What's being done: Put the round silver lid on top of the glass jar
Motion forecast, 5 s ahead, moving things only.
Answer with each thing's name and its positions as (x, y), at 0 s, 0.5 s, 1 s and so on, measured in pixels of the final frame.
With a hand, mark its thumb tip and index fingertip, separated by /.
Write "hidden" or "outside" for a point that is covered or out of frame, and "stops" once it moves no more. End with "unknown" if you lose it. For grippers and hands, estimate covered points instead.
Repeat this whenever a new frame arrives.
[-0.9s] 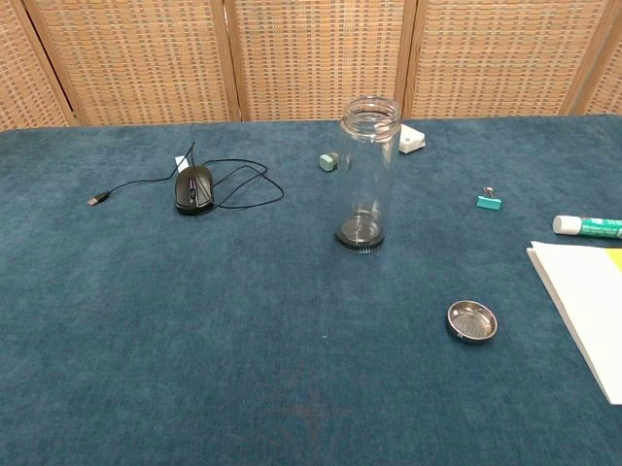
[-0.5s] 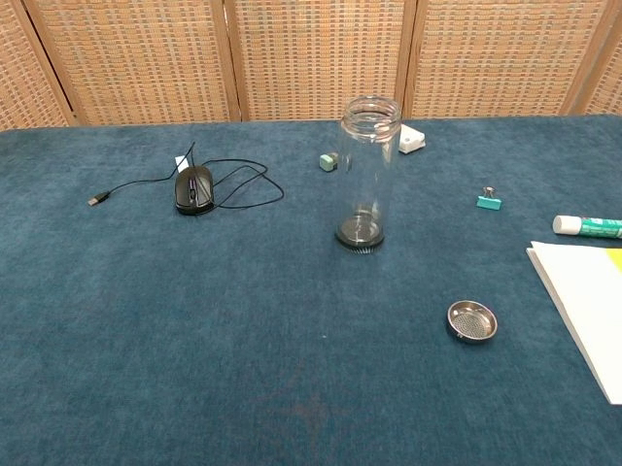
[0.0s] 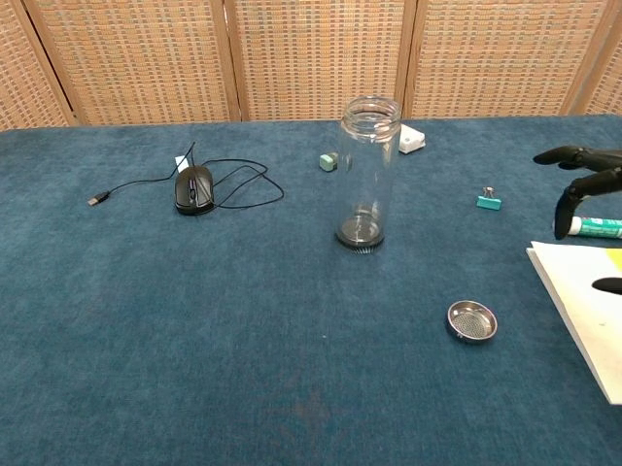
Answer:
round silver lid: (471, 322) (471, 322) (471, 322) (471, 322) (471, 321) (494, 299) (572, 159) (479, 32) (397, 60) (388, 96) (390, 97)
white and black robot hand: (595, 284)/(560, 236) (501, 284)/(478, 254) (464, 315)/(448, 296) (467, 315)/(459, 303) (470, 313)/(467, 306) (496, 290)/(495, 284) (579, 140)/(575, 135) (480, 5)/(482, 6) (397, 40)/(398, 37) (387, 79)/(389, 77) (386, 81)/(388, 78)

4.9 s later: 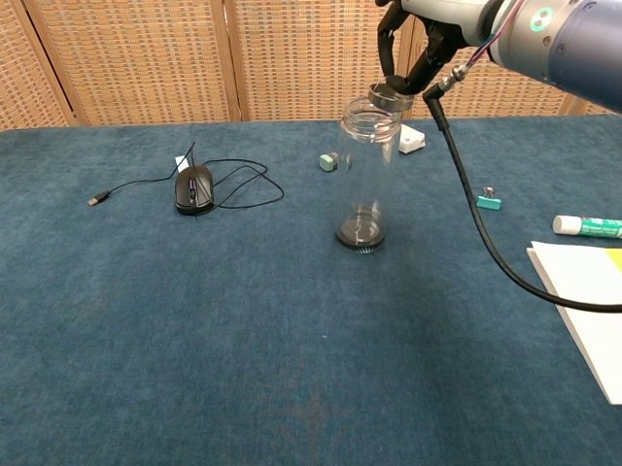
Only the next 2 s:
round silver lid: (391, 97) (385, 99) (374, 112) (370, 118) (370, 118)
white and black robot hand: (388, 81)/(390, 78) (381, 82)/(382, 78) (380, 104)/(357, 35) (383, 104)/(355, 7) (414, 76)/(392, 0)

